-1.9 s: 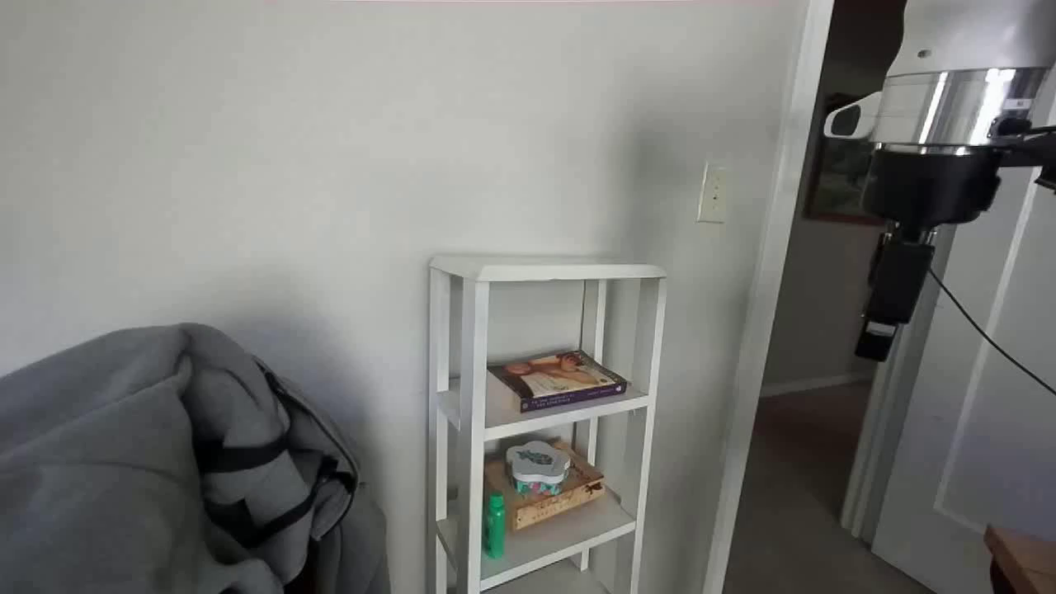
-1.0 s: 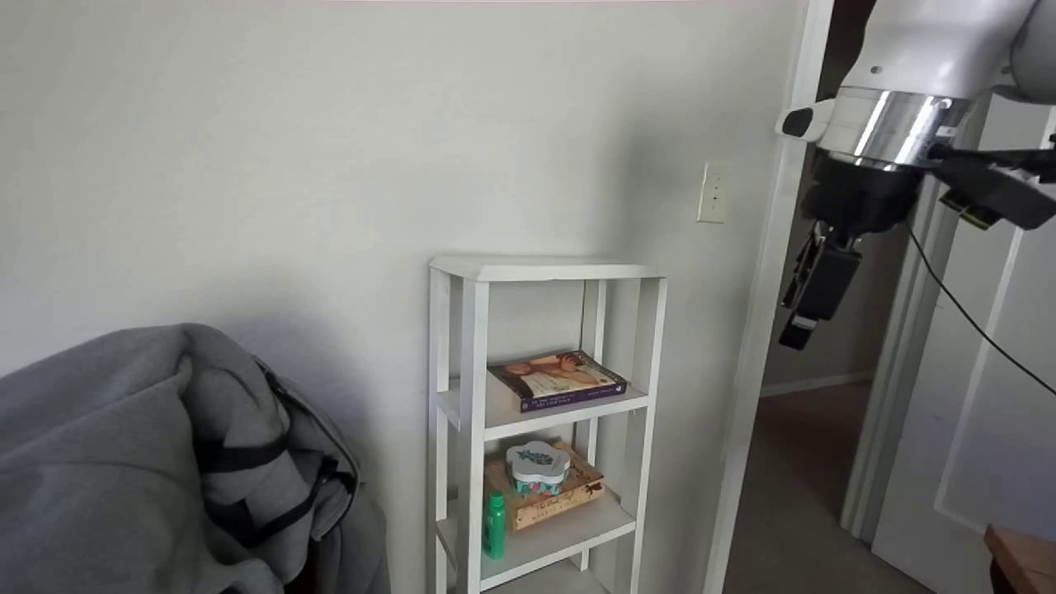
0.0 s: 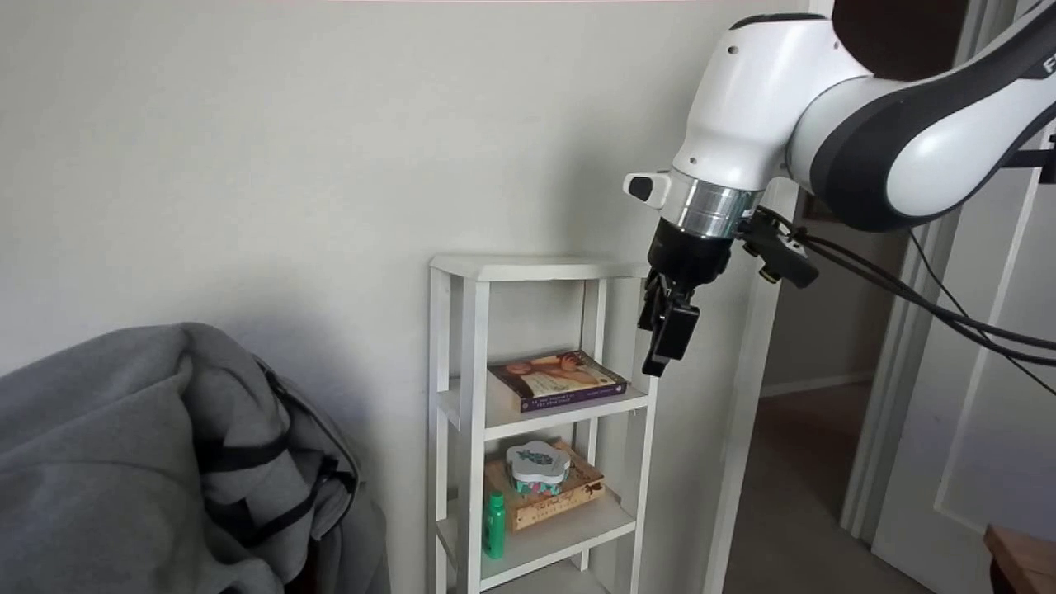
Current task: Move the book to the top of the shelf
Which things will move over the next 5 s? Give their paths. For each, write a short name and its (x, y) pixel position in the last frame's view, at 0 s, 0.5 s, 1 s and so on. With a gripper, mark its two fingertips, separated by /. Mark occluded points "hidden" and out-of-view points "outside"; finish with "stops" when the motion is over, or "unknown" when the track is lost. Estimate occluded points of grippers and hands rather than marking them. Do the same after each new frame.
gripper: (645, 329)/(650, 370) (614, 344)/(617, 393) (607, 346)/(606, 396) (584, 345)/(586, 399) (563, 375)/(567, 431) (543, 375)/(545, 428) (539, 391)/(541, 443) (536, 393)/(537, 444) (522, 403)/(519, 453) (522, 405)/(518, 455) (542, 350)/(531, 400)

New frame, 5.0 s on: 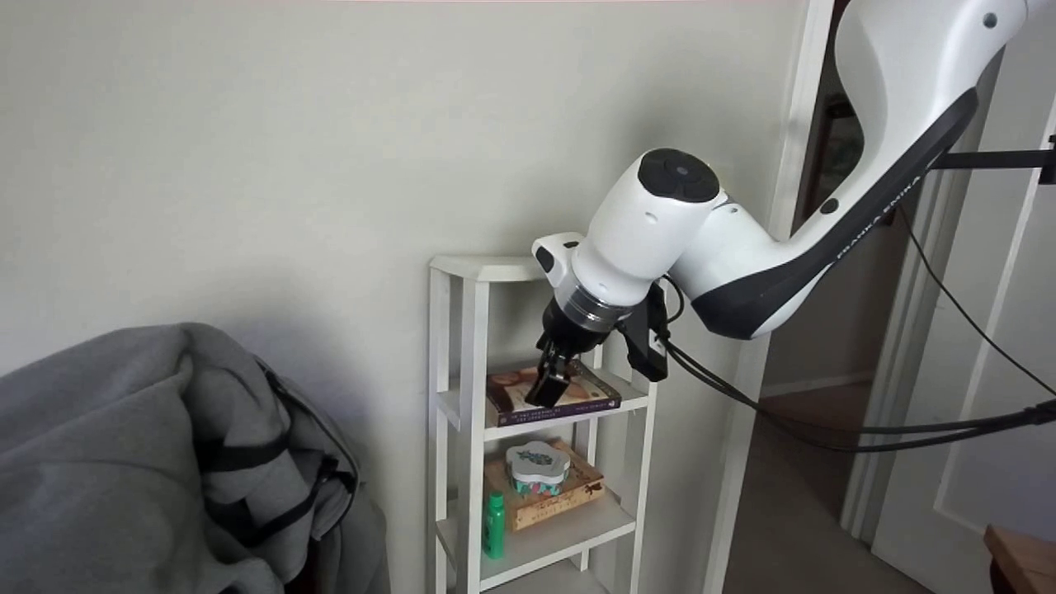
gripper: (542, 350)/(531, 400) (557, 375)/(552, 432) (558, 386)/(554, 443) (552, 396)/(548, 451) (548, 398)/(544, 453) (544, 403)/(540, 458) (560, 380)/(552, 435) (577, 364)/(572, 422) (581, 380)/(579, 422) (578, 394)/(578, 413) (576, 390)/(575, 409)

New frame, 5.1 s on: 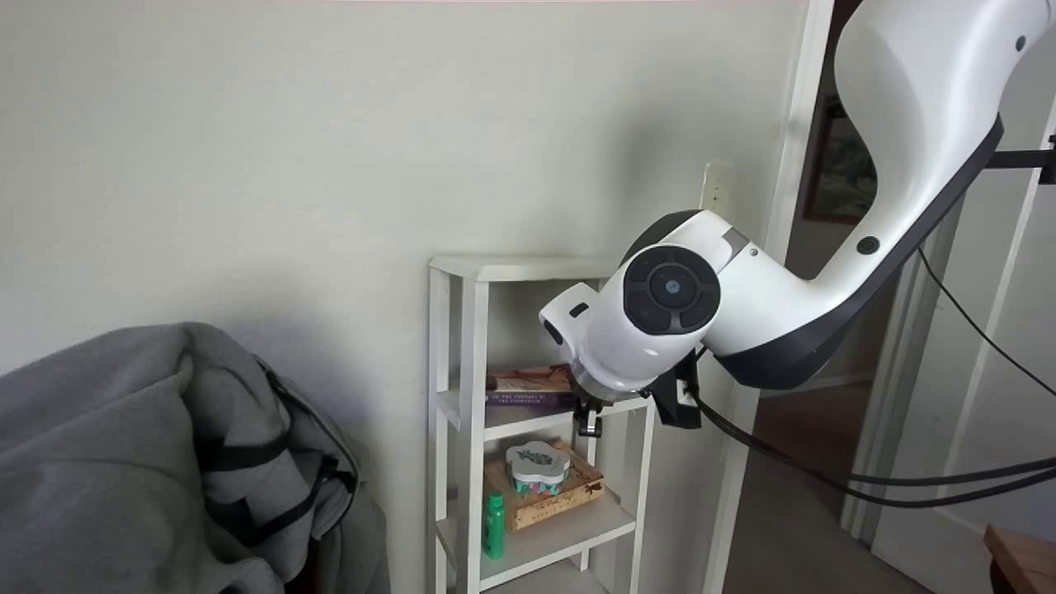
purple paperback book: (540, 386) (540, 385) (543, 385) (548, 382) (554, 369) (560, 373) (563, 374) (559, 325) (559, 235) (568, 173) (581, 182)
gripper: (576, 388)/(575, 407) (581, 380)/(580, 399) (583, 386)/(581, 402) (582, 381)/(578, 396) (587, 344)/(582, 357) (597, 338)/(592, 350) (604, 332)/(599, 342) (594, 273)/(591, 281) (583, 159)/(580, 164) (597, 87)/(592, 92) (610, 106)/(605, 116)

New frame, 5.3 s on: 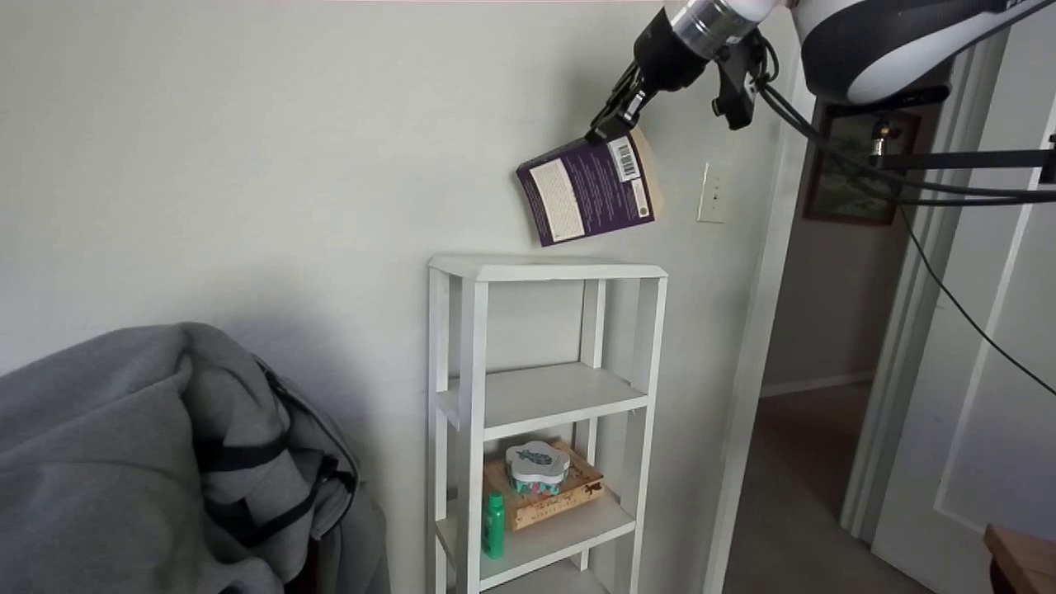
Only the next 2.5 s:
purple paperback book: (587, 186) (575, 214) (566, 219) (563, 250) stops
gripper: (595, 128)/(590, 139) (576, 169)/(571, 181) (555, 182)/(550, 194) (545, 192)/(533, 216) (547, 168)/(517, 199) (561, 174)/(517, 186)

